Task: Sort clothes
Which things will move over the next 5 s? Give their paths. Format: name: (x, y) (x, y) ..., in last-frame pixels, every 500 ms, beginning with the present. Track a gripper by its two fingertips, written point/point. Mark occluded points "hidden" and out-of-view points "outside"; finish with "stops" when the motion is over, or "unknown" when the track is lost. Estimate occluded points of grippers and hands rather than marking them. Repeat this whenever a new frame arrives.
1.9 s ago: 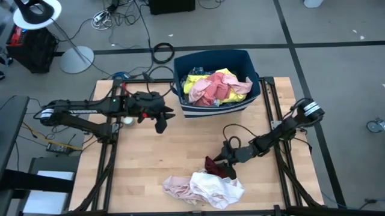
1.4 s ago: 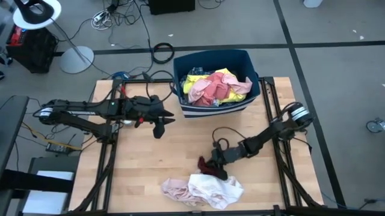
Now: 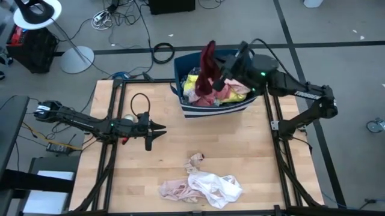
maroon garment: (207, 69) (208, 80) stops
striped pale pink sock: (194, 163) (194, 163) (194, 163) (194, 163) (194, 163) (194, 163) (194, 163) (197, 149) (200, 136) (196, 114) (192, 95)
robot's left gripper: (166, 127)/(167, 132) (166, 127)/(167, 132) (166, 127)/(167, 132) (166, 127)/(167, 132) (168, 129)/(168, 133) (184, 144)/(184, 149) (195, 154)/(196, 158) (198, 161)/(198, 161) (204, 137)/(204, 137) (201, 70)/(201, 70) (205, 89)/(206, 91)
robot's right gripper: (210, 56)/(211, 56) (209, 76)/(211, 75) (200, 92)/(206, 88) (210, 74)/(216, 70) (226, 93)/(231, 85) (236, 116)/(240, 108) (238, 133)/(242, 126) (235, 139)/(240, 131) (233, 141)/(238, 132) (232, 137)/(237, 129) (232, 133)/(237, 127)

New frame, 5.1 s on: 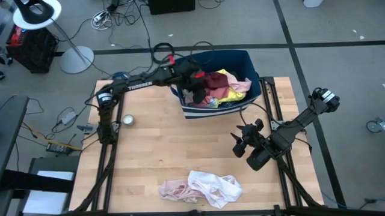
white garment: (216, 188) (216, 188) (216, 188) (216, 188) (216, 188) (216, 188) (209, 176) (211, 131) (215, 101) (225, 68) (227, 69)
robot's left gripper: (204, 89)/(205, 92) (197, 79)/(198, 83) (179, 96)/(180, 101) (164, 125)/(164, 130) (163, 132)/(163, 136) (163, 132)/(163, 136) (163, 132)/(163, 136) (163, 130)/(163, 135) (163, 129)/(163, 134) stops
robot's right gripper: (231, 133)/(237, 127) (231, 133)/(237, 127) (231, 136)/(236, 129) (226, 156)/(228, 147) (229, 174)/(231, 166) (233, 186)/(235, 181) (225, 165)/(225, 165) (216, 123)/(216, 123) (220, 73)/(220, 73) (233, 42)/(233, 42) (234, 44)/(234, 44)

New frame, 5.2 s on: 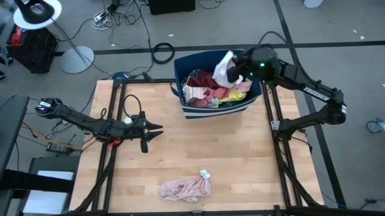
white garment: (227, 72) (222, 83) (219, 86) (220, 83) (220, 83) (221, 87) stops
robot's right gripper: (232, 57)/(232, 57) (210, 87)/(210, 86) (202, 93)/(205, 91) (212, 77)/(216, 73) (230, 80)/(235, 76) (230, 83)/(235, 79) (226, 122)/(227, 116) (216, 158)/(216, 152) (205, 174)/(205, 168) (199, 177)/(198, 173) (199, 174)/(199, 174)

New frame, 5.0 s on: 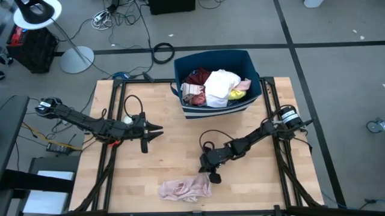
light pink garment with tag: (186, 188) (190, 170) (192, 162) (190, 163) (192, 145) (197, 115) (202, 84) (211, 88) (206, 92) (205, 89) (205, 87)
small beige sock: (190, 198) (198, 180) (201, 172) stops
robot's right gripper: (199, 173)/(199, 173) (200, 148)/(200, 148) (200, 146)/(200, 144) (192, 158)/(192, 151) (189, 144)/(189, 143) (189, 107)/(189, 107) (203, 57)/(203, 57) (212, 74)/(212, 74) (199, 97)/(203, 94) (202, 83)/(206, 79) (223, 106)/(225, 100)

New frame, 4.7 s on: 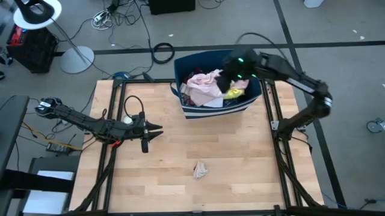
small beige sock: (200, 170) (200, 170) (200, 170) (200, 170) (194, 170) (189, 149) (192, 108) (203, 78) (208, 79) stops
robot's right gripper: (213, 79)/(217, 75) (221, 131)/(222, 124) (209, 158)/(209, 152) (203, 167)/(203, 161) (196, 170)/(195, 164) (189, 149)/(189, 148) (193, 100)/(193, 100) (211, 76)/(212, 75) (207, 85)/(212, 83) (214, 78)/(219, 74) (231, 85)/(234, 81)

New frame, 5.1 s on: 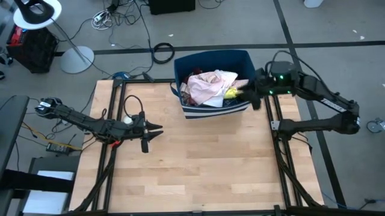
robot's left gripper: (163, 127)/(163, 131) (163, 126)/(163, 131) (163, 127)/(163, 133) (152, 120)/(152, 125) (149, 123)/(149, 128) (151, 128)/(150, 133) stops
robot's right gripper: (234, 93)/(236, 88) (238, 120)/(237, 113) (232, 133)/(230, 126) (238, 133)/(236, 126) (240, 134)/(237, 127) (239, 137)/(237, 130) (237, 135)/(236, 127) stops

